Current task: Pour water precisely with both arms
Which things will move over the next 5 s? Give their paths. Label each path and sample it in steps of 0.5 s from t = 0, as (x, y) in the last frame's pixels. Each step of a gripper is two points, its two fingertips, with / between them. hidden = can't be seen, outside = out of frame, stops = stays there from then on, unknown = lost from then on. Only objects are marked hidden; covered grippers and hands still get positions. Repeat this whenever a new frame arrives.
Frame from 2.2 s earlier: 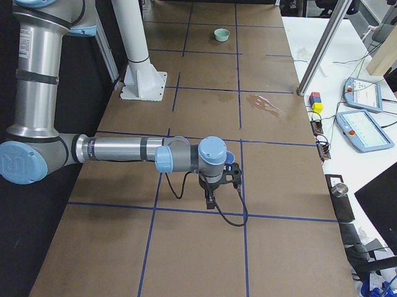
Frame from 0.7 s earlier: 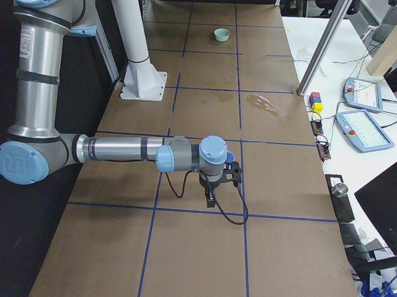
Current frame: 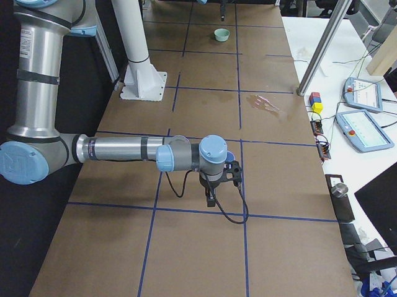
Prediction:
light green bowl: (221, 35) (221, 35) (221, 36) (220, 36) (224, 44) (228, 51) (230, 61) (225, 77) (224, 83) stops
robot's left gripper: (225, 19)/(224, 23) (223, 28)/(223, 33) (222, 32)/(221, 36) (222, 36)/(222, 36) (225, 38)/(225, 38) (232, 44)/(232, 44) (229, 63)/(229, 63) (225, 78)/(225, 78) (222, 83)/(222, 83) (223, 80)/(223, 84) (227, 63)/(228, 69)
robot's right gripper: (208, 182)/(210, 203) (208, 182)/(210, 203) (208, 182)/(210, 203) (208, 182)/(210, 203) (208, 182)/(210, 203) (210, 180)/(213, 201) (211, 179)/(214, 200) (211, 179)/(214, 199) (211, 179)/(214, 199) (211, 176)/(215, 196) (214, 167)/(218, 187)

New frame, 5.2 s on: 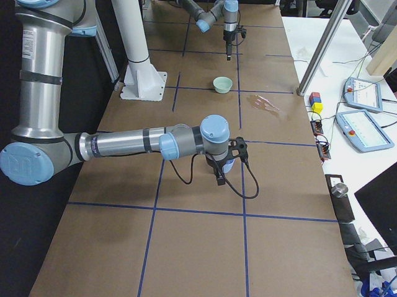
robot's right gripper: (216, 161)/(221, 181) (221, 137)/(224, 155) (216, 134)/(219, 150) (214, 141)/(216, 158) (213, 149)/(215, 165) (212, 155)/(214, 170) (217, 157)/(220, 172) (219, 159)/(222, 173) (222, 157)/(224, 172) (224, 160)/(226, 175) (229, 158)/(231, 172)

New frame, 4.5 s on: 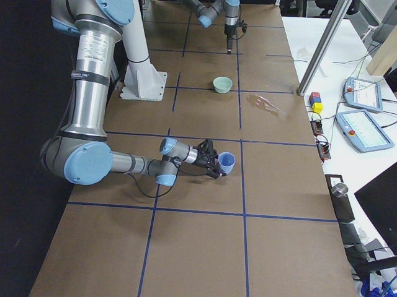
blue cup: (226, 163) (229, 162) (231, 160) (233, 157) (235, 142) (240, 119) (241, 99) (233, 90) (229, 85) (227, 82) (228, 81)
robot's right gripper: (225, 160)/(226, 175) (229, 158)/(231, 172) (231, 158)/(233, 172) (234, 158)/(236, 170) (238, 141)/(242, 152) (242, 117)/(247, 126) (242, 97)/(248, 104) (234, 88)/(239, 91) (230, 89)/(234, 90) (229, 87)/(234, 84) (229, 86)/(235, 81)

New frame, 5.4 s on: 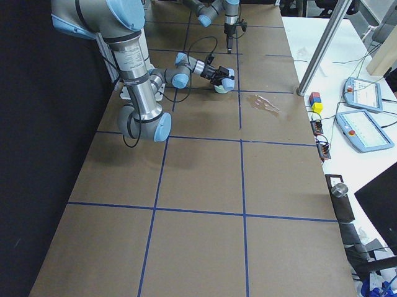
blue cup: (228, 80) (228, 80) (228, 80) (228, 80) (228, 80) (228, 79) (228, 76) (228, 73) (228, 72) (228, 71) (229, 93)
robot's right gripper: (230, 86)/(235, 79) (229, 86)/(235, 79) (230, 85)/(235, 79) (229, 85)/(235, 79) (229, 86)/(235, 79) (229, 85)/(235, 78) (230, 82)/(235, 76) (230, 79)/(234, 75) (229, 73)/(233, 75) (230, 71)/(232, 78) (235, 89)/(237, 97)

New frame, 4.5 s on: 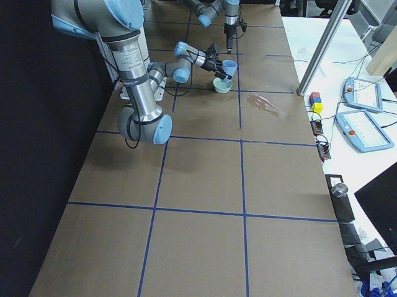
blue cup: (228, 71) (229, 94) (231, 117) (231, 136) (231, 146) (231, 153) (231, 153) (230, 156) (229, 157) stops
robot's right gripper: (231, 71)/(232, 79) (235, 90)/(237, 98) (234, 116)/(237, 126) (233, 138)/(236, 150) (232, 150)/(235, 161) (233, 151)/(235, 163) (233, 152)/(235, 164) (232, 154)/(234, 166) (231, 152)/(234, 166) (230, 152)/(233, 167) (228, 152)/(230, 167)

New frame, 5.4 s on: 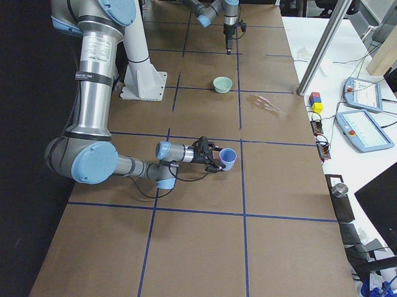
robot's left gripper: (228, 52)/(229, 57) (228, 51)/(229, 56) (228, 52)/(229, 57) (226, 56)/(227, 61) (224, 60)/(227, 65) (223, 63)/(226, 68) (222, 66)/(224, 72) (219, 73)/(222, 80) (219, 79)/(222, 84) stops
robot's right gripper: (223, 151)/(226, 167) (211, 154)/(215, 171) (209, 159)/(214, 177) (227, 171)/(232, 191) (238, 176)/(244, 198) (232, 179)/(238, 201) (219, 191)/(224, 213) (214, 193)/(219, 215) stops

